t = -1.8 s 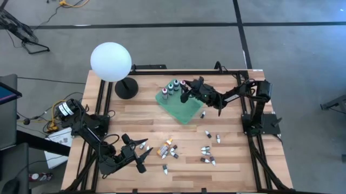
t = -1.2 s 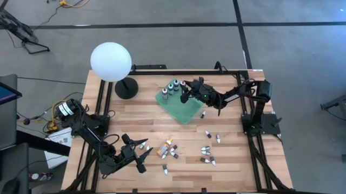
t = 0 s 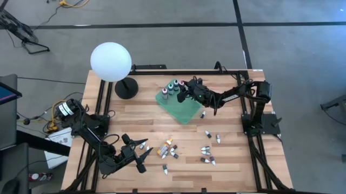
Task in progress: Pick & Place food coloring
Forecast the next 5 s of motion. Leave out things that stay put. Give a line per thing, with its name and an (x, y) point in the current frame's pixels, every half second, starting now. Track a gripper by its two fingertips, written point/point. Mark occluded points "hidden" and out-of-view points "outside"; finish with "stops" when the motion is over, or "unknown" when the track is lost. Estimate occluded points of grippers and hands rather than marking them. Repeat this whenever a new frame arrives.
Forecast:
robot's left gripper: (148, 139)/(153, 147) (148, 139)/(153, 147) (148, 139)/(153, 147) (148, 139)/(153, 147) (148, 139)/(153, 147) (148, 139)/(153, 147) (149, 139)/(153, 148) (150, 141)/(154, 149) (165, 143)/(167, 151) (177, 145)/(178, 153) (171, 140)/(174, 146)
robot's right gripper: (179, 84)/(182, 82) (179, 83)/(183, 81) (179, 84)/(182, 81) (179, 84)/(182, 81) (179, 84)/(182, 81) (178, 85)/(182, 82) (180, 83)/(183, 79) (193, 102)/(195, 97) (207, 116)/(207, 110) (212, 131)/(212, 125) (213, 134)/(212, 129)

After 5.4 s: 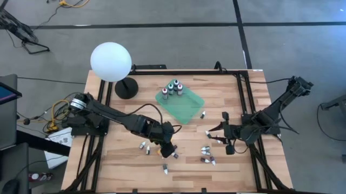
robot's left gripper: (169, 141)/(172, 146) (169, 140)/(172, 145) (169, 136)/(172, 142) (178, 137)/(181, 143) (192, 149)/(193, 156) (173, 136)/(175, 142) (172, 133)/(174, 139) (169, 130)/(171, 137) (174, 140)/(176, 147) (182, 140)/(183, 147) (187, 142)/(189, 149)

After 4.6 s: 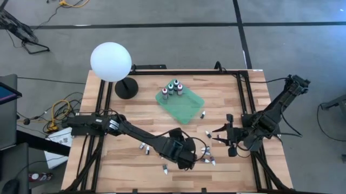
robot's left gripper: (184, 142)/(186, 149) (186, 143)/(188, 150) (176, 130)/(179, 137) (172, 121)/(174, 128) (177, 136)/(178, 143) (175, 132)/(176, 139) (168, 131)/(170, 136) (174, 132)/(177, 137) (174, 138)/(176, 143) (174, 139)/(177, 144) (178, 142)/(179, 149)

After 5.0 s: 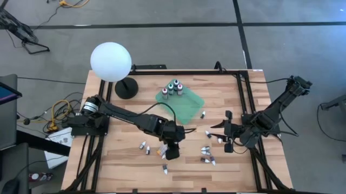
large yellow food coloring bottle: (164, 148) (164, 148) hidden (164, 148) (164, 148) (164, 148) (164, 148) (164, 147) (162, 147) (159, 145) (156, 144)
robot's left gripper: (178, 142)/(179, 149) (180, 141)/(180, 147) (164, 134)/(164, 141) (178, 140)/(178, 147) (169, 138)/(171, 144) (170, 139)/(173, 145) (170, 138)/(173, 144) (168, 138)/(171, 144) (165, 138)/(168, 144) (164, 138)/(166, 143) (161, 138)/(162, 141)

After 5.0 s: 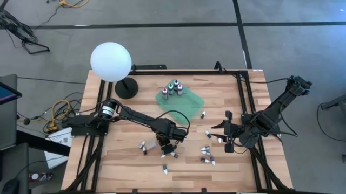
large yellow food coloring bottle: (156, 144) (154, 143) (153, 143) (153, 142) (153, 142) (153, 142) (153, 141) (154, 140) (156, 138) (161, 132) (172, 120)
robot's left gripper: (161, 138)/(162, 141) (162, 137)/(163, 141) (156, 137)/(158, 144) (157, 136)/(158, 144) (157, 136)/(158, 143) (157, 136)/(158, 142) (158, 136)/(159, 139) (161, 135)/(162, 139) (162, 134)/(163, 138) (168, 126)/(169, 129) (176, 108)/(178, 112)

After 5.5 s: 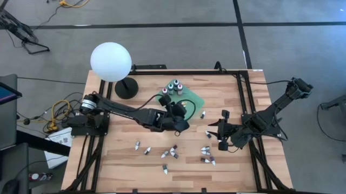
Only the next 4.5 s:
large yellow food coloring bottle: (183, 109) (183, 106) (173, 102) (168, 101) (165, 99) (163, 97) stops
robot's left gripper: (182, 103)/(184, 106) (183, 101)/(185, 104) (172, 97)/(175, 99) (166, 96)/(169, 98) (164, 94)/(167, 96) (161, 92)/(164, 94) (157, 93)/(161, 95) (159, 93)/(163, 95) stops

